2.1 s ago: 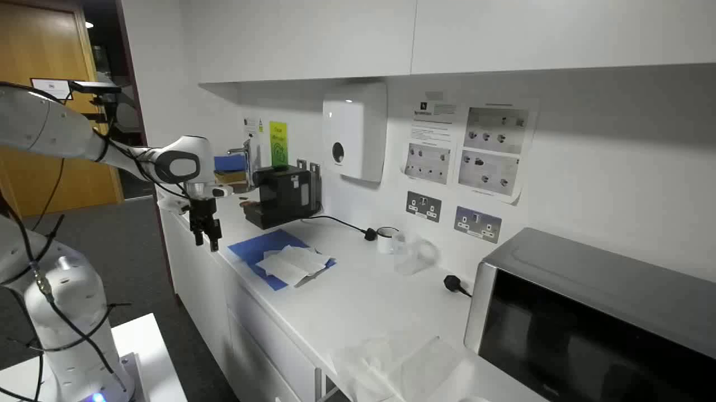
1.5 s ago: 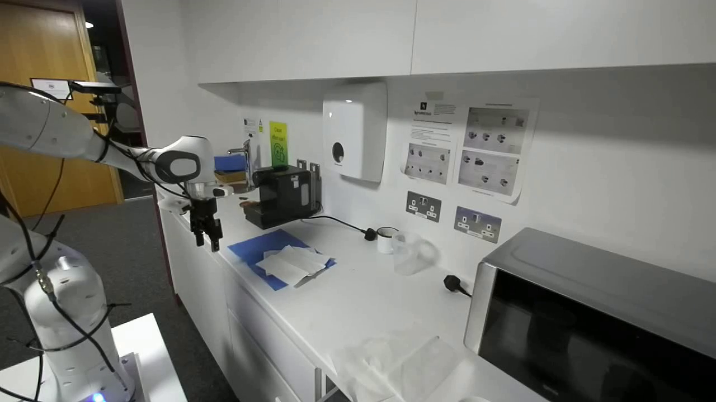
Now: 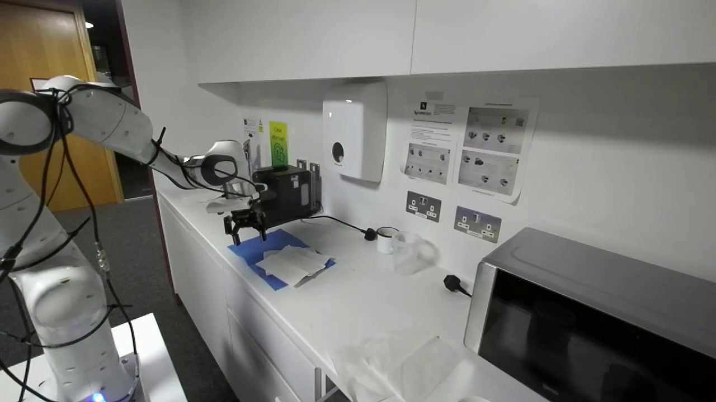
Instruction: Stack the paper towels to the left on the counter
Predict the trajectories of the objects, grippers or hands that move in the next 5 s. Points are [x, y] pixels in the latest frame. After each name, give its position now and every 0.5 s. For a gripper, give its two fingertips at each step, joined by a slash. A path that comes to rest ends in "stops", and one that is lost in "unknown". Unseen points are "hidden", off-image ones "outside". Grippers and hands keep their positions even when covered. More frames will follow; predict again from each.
gripper: [263, 243]/[240, 245] [271, 245]/[248, 247] [275, 249]/[253, 249] [276, 253]/[256, 251] [278, 257]/[259, 255] [279, 261]/[262, 258] [278, 263]/[261, 261] [271, 265]/[254, 262] [271, 261]/[255, 260] stops

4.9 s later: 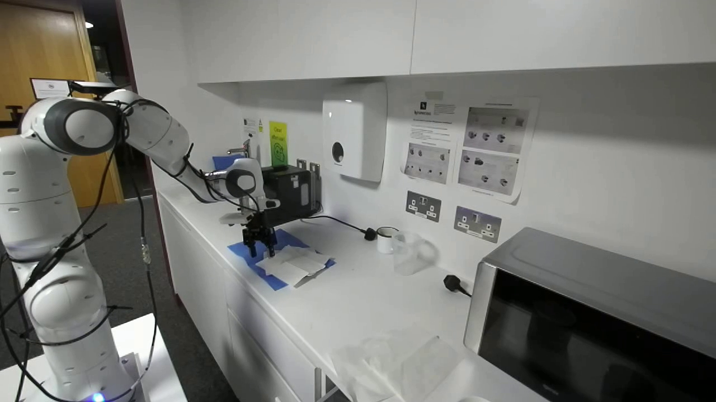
gripper: [272, 258]/[255, 257] [271, 258]/[255, 257] [271, 262]/[255, 261] [272, 264]/[256, 263] [274, 266]/[258, 265] [274, 266]/[259, 265] [274, 266]/[258, 265] [274, 265]/[258, 265] [272, 267]/[262, 266] [268, 268]/[266, 268] [267, 262]/[266, 262]

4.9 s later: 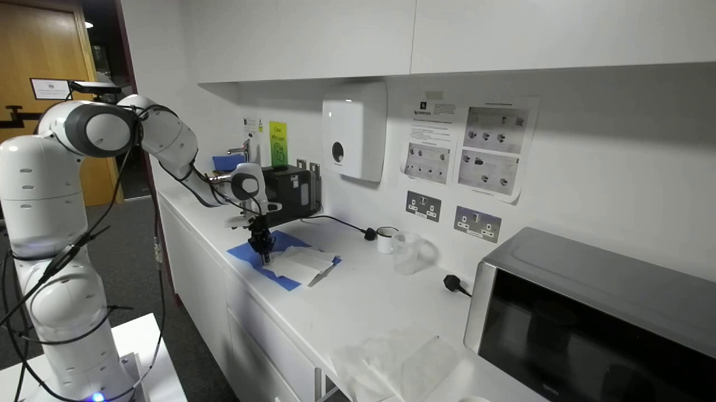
gripper: [268, 264]/[266, 264] [266, 245]/[265, 245] [268, 246]/[259, 247] [270, 249]/[255, 250] [270, 260]/[254, 260] [272, 263]/[256, 264] [277, 263]/[261, 265] [281, 265]/[265, 267] [283, 265]/[269, 267] [280, 269]/[275, 269] [278, 269]/[278, 269]

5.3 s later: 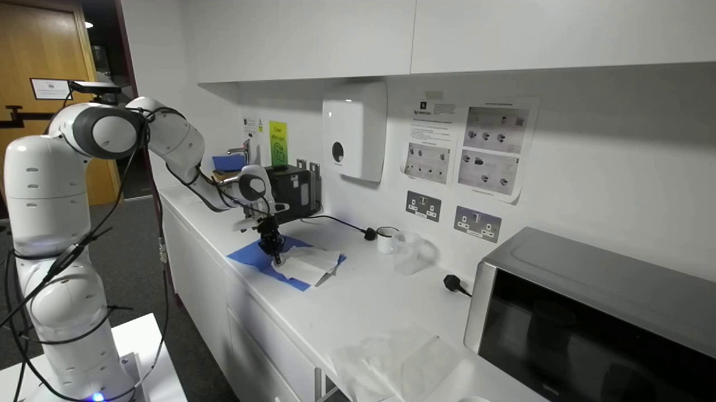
white paper towel: [304, 265] [296, 258] [283, 250] [271, 244] [265, 243] [261, 242] stops
gripper: [278, 266]/[278, 266] [273, 250]/[272, 250] [259, 242]/[259, 242] [246, 238]/[246, 238] [240, 236]/[240, 236] [237, 235]/[237, 235] [238, 236]/[233, 237] [241, 231]/[230, 233] [249, 224]/[235, 228] [264, 232]/[247, 241] [272, 239]/[253, 251]

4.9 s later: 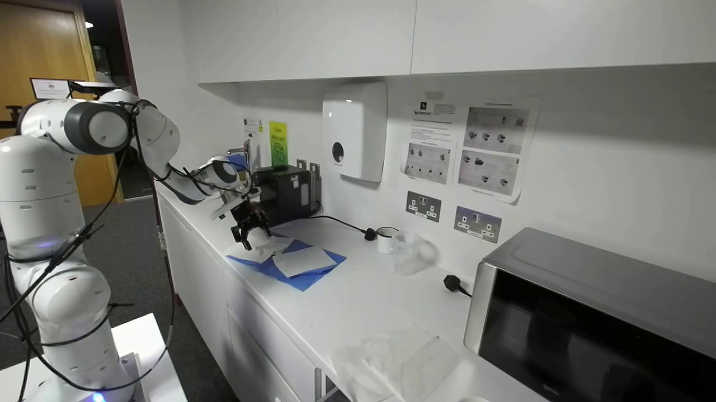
gripper: [270, 238]/[252, 249] [276, 240]/[256, 253] [280, 242]/[260, 256] [284, 242]/[263, 257] [285, 243]/[265, 257] [288, 243]/[267, 256] stops

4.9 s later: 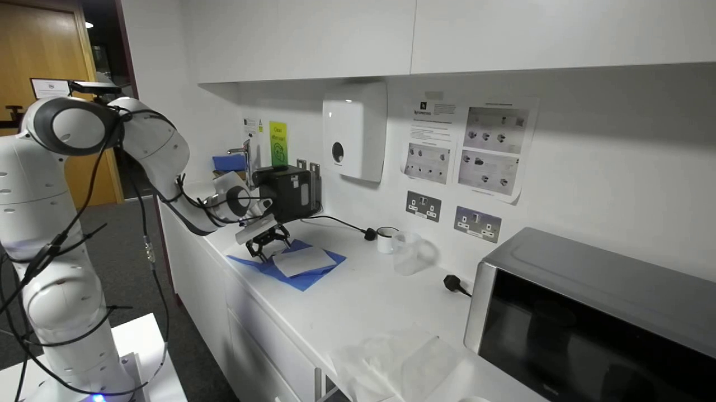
white paper towel: [304, 261] [304, 261] [304, 261] [304, 261] [306, 260] [308, 259] [310, 258] [310, 257] [309, 254] [303, 250] [289, 247]
gripper: [288, 248]/[268, 261] [289, 248]/[269, 260] [292, 245]/[272, 258] [293, 247]/[273, 259] [296, 245]/[277, 258] [294, 251]/[283, 257] [289, 255]/[289, 255] [289, 252]/[289, 252] [290, 247]/[290, 247] [281, 238]/[281, 238] [266, 234]/[265, 234]

